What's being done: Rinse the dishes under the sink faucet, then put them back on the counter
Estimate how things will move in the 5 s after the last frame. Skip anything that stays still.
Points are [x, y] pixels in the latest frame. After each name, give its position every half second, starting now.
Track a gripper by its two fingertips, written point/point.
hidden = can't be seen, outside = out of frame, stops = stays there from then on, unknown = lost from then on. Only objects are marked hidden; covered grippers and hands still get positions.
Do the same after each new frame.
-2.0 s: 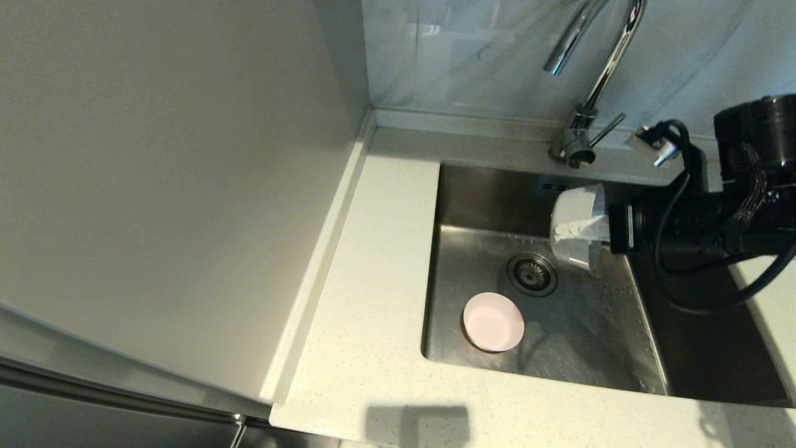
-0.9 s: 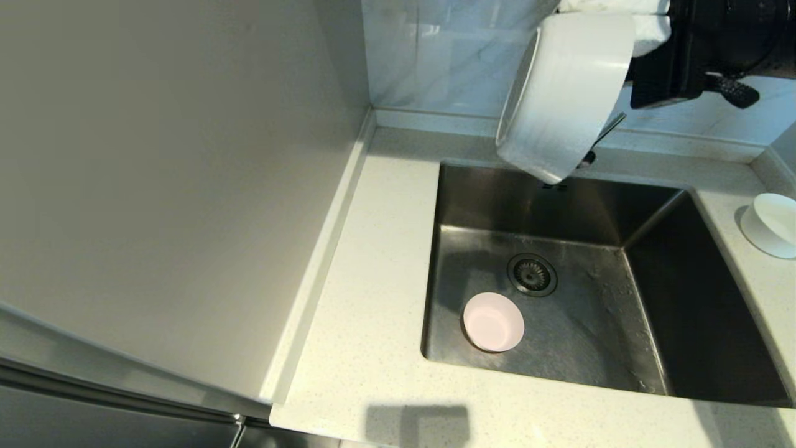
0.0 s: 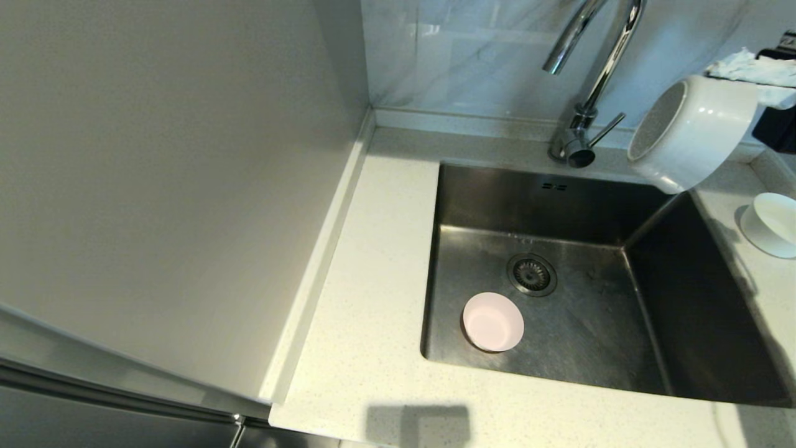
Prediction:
large white bowl: [692, 133] [752, 73] [777, 146] [782, 112] [787, 79] [791, 49] [785, 77] [782, 69] [778, 87] [770, 129] [784, 28]
robot's right gripper: [702, 73]/[701, 76] outside/[794, 13] [793, 83]/[793, 86] outside outside outside outside outside outside outside outside

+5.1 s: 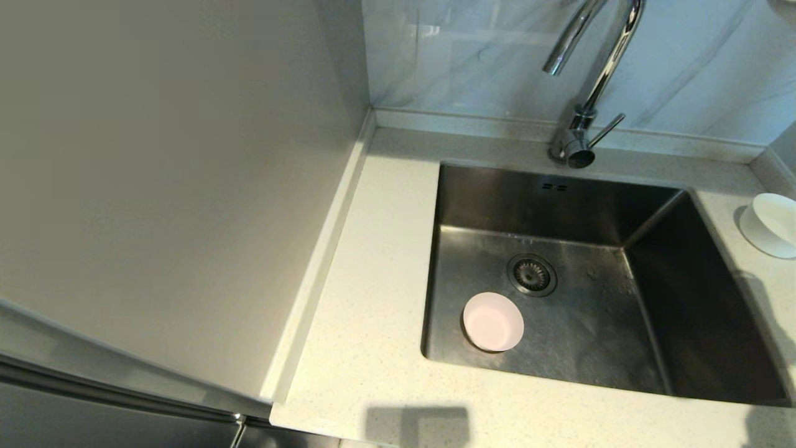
large white bowl: [787, 1] [785, 134] [783, 266] [781, 355] hidden hidden hidden [792, 299] stops
robot's right gripper: outside outside [736, 168]/[737, 171] [795, 271]/outside outside outside outside outside outside outside outside

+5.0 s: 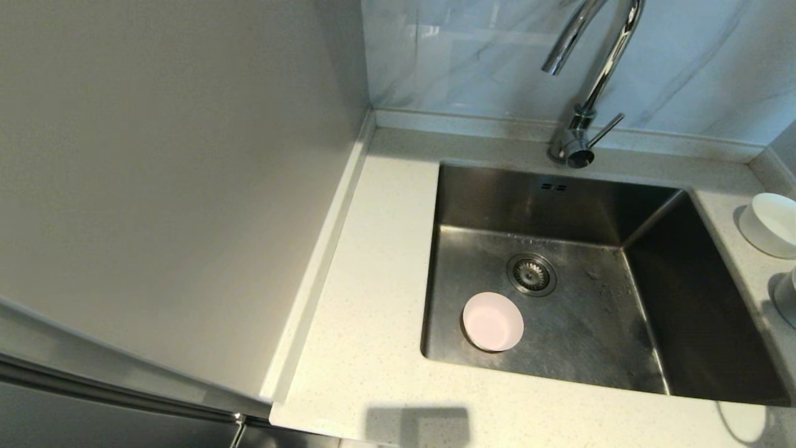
small pink bowl: [494, 322] [494, 322] [494, 322] [494, 322] [494, 322] [494, 322] [494, 322] [494, 321] [498, 311] [515, 296] [602, 259]
robot's right gripper: outside [667, 311]/[705, 269] [594, 290]/[641, 269] [581, 309]/[637, 308] [539, 328]/[586, 319] [495, 304]/[541, 298] [487, 306]/[530, 301] [492, 306]/[532, 300] [511, 306]/[529, 303] [537, 291]/[538, 291] [617, 259]/[618, 259]

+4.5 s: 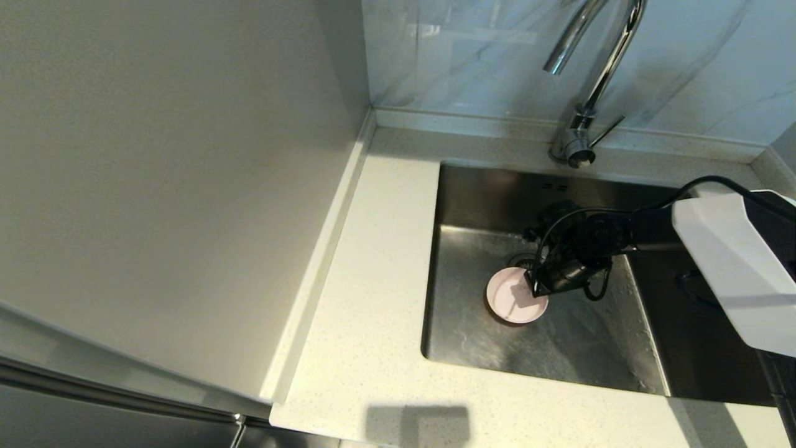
small pink bowl: [517, 295] [608, 257] [710, 157] [775, 66] hidden hidden hidden hidden hidden hidden hidden
robot's right gripper: [541, 289]/[542, 289] [624, 257]/[625, 257] [737, 164]/[739, 164] outside outside outside outside outside outside outside outside

